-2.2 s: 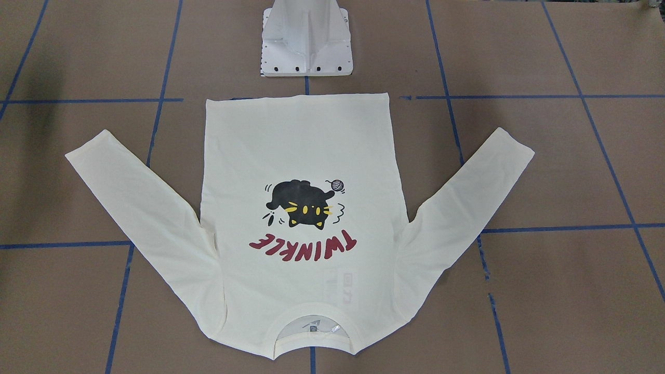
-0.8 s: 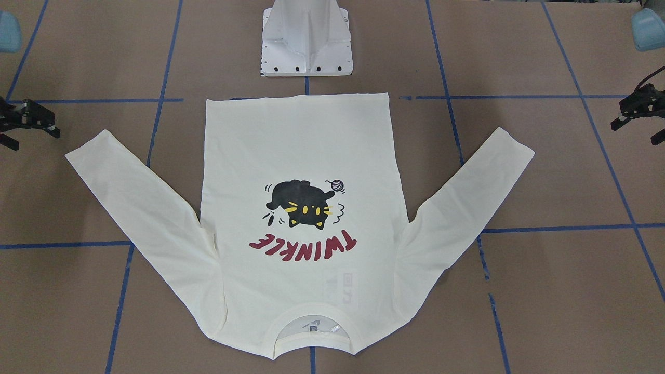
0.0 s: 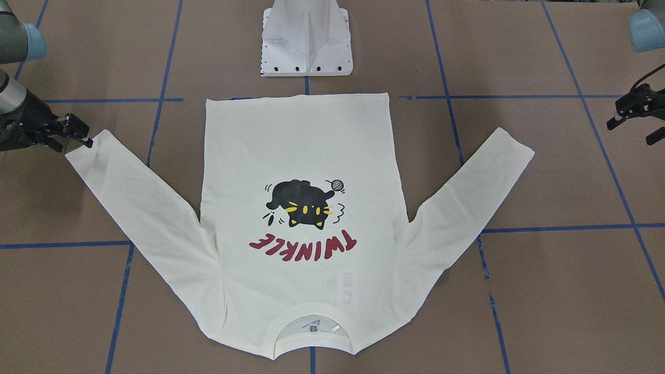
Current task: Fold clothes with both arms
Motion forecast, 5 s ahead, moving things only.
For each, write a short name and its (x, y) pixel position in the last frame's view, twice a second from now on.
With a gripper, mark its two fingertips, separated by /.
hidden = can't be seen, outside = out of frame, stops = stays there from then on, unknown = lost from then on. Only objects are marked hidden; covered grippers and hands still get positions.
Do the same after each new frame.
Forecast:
cream long-sleeve shirt with cat print: (302, 224) (302, 224) (302, 224) (302, 224) (307, 225) (314, 226) (321, 226) stops
robot's left gripper: (646, 142)/(609, 128) (646, 142)/(609, 128) (646, 142)/(609, 128) (646, 142)/(609, 128) (646, 142)/(610, 128) (646, 142)/(609, 128) (645, 144)/(609, 129) (622, 162)/(587, 151) (561, 172)/(530, 171) (550, 165)/(528, 164) (540, 160)/(520, 160)
robot's right gripper: (91, 146)/(62, 150) (86, 149)/(62, 151) (78, 152)/(66, 153) (72, 153)/(72, 153) (107, 155)/(107, 155) (211, 187)/(211, 187) (349, 218)/(349, 218) (417, 201)/(410, 201) (429, 196)/(392, 197) (324, 216)/(288, 213) (238, 201)/(205, 199)

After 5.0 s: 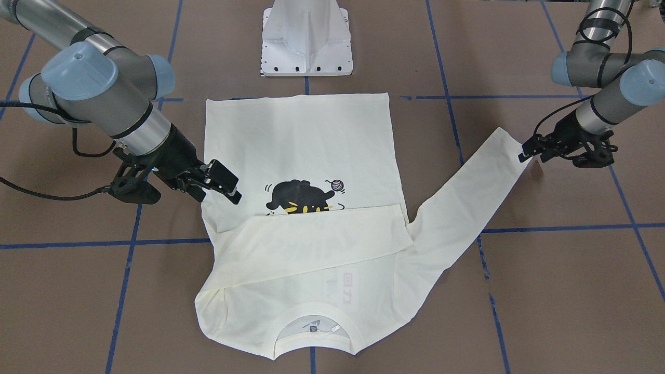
cream long-sleeve shirt with cat print: (325, 225) (325, 225) (325, 225) (324, 226) (316, 227) (310, 227) stops
robot's left gripper: (540, 160)/(520, 160) (537, 156)/(519, 156) (529, 153)/(520, 153) (506, 144)/(506, 144) (413, 161)/(412, 161) (277, 204)/(277, 204) (223, 212)/(221, 212) (256, 195)/(233, 199) (330, 164)/(312, 164) (351, 155)/(333, 154) (352, 155)/(333, 155)
robot's right gripper: (238, 201)/(205, 199) (236, 198)/(203, 197) (236, 196)/(203, 195) (229, 193)/(197, 192) (179, 180)/(148, 180) (130, 177)/(98, 179) (120, 176)/(88, 177) (132, 165)/(103, 163) (228, 128)/(202, 125) (248, 109)/(226, 105) (227, 116)/(206, 108)

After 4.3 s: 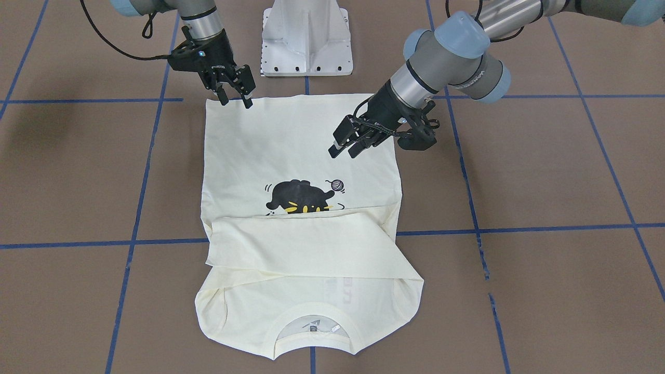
robot's left gripper: (349, 156)/(331, 155) (352, 155)/(333, 155) (351, 155)/(332, 155) (352, 156)/(333, 155) (353, 157)/(334, 157) (355, 159)/(336, 159) (381, 133)/(362, 137) (393, 106)/(375, 112) (394, 98)/(377, 105) stops
robot's right gripper: (248, 109)/(225, 106) (233, 115)/(212, 108) (224, 115)/(203, 107) (221, 113)/(201, 105) (216, 108)/(213, 107) (219, 96)/(218, 96) stops

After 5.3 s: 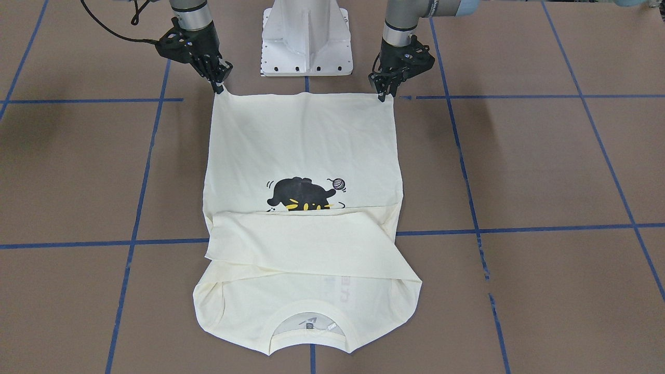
cream long-sleeve shirt with cat print: (306, 224) (306, 223) (306, 221) (307, 220) (308, 219) (309, 222) (309, 229) (309, 236) stops
robot's left gripper: (393, 96)/(380, 102) (382, 96)/(382, 96) (377, 84)/(376, 84) (373, 52)/(372, 52) (370, 91)/(369, 91) (396, 172)/(396, 173) (422, 227)/(421, 227) (421, 253)/(420, 253) (424, 252)/(414, 256) (414, 226)/(398, 229) (431, 226)/(414, 229)
robot's right gripper: (220, 94)/(219, 94) (220, 94)/(219, 94) (219, 92)/(219, 92) (211, 66)/(211, 66) (220, 112)/(219, 111) (194, 202)/(193, 202) (186, 251)/(184, 250) (192, 267)/(191, 267) (204, 271)/(194, 266) (205, 234)/(171, 223) (206, 200)/(183, 187)

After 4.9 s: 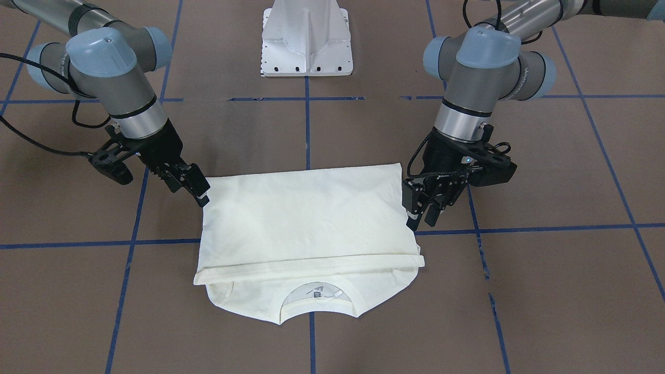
robot's left gripper: (428, 225)/(411, 228) (431, 226)/(414, 229) (429, 225)/(412, 229) (426, 225)/(409, 228) (423, 225)/(407, 228) (423, 225)/(406, 228) (421, 223)/(405, 226) (420, 223)/(403, 225) (418, 223)/(402, 225) stops
robot's right gripper: (204, 205)/(177, 192) (213, 195)/(192, 182) (216, 191)/(197, 180) (212, 185)/(210, 184) (212, 179)/(212, 179) (214, 182)/(203, 175) (220, 184)/(200, 171) (217, 185)/(203, 176) (216, 186)/(203, 178) (216, 181)/(208, 177) (210, 179)/(209, 179)

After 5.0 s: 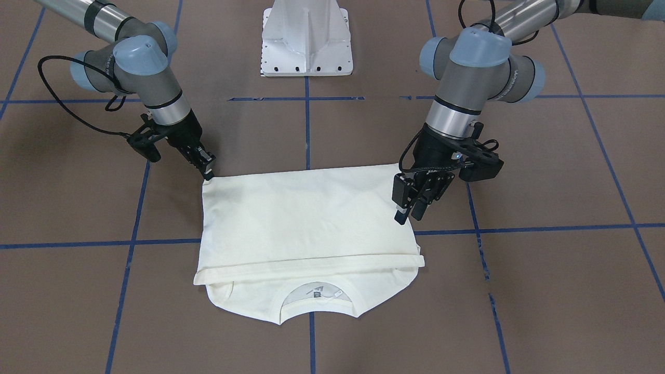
cream long-sleeve shirt with cat print: (309, 239) (301, 230) (291, 213) (277, 177) (262, 142) (260, 136) (260, 136) (260, 136) (260, 137) (270, 148) (292, 176)
robot's left gripper: (415, 219)/(399, 223) (415, 219)/(400, 223) (413, 218)/(398, 221) (391, 202)/(376, 204) (386, 156)/(371, 158) (374, 129)/(357, 132) (352, 130)/(337, 134) (359, 133)/(344, 138) (353, 139)/(351, 139) (364, 154)/(363, 154) (388, 226)/(388, 226)
robot's right gripper: (210, 179)/(209, 179) (206, 172)/(206, 172) (209, 124)/(209, 124) (226, 50)/(226, 50) (227, 42)/(215, 39) (210, 92)/(186, 85) (192, 128)/(166, 121) (189, 136)/(163, 129) stops

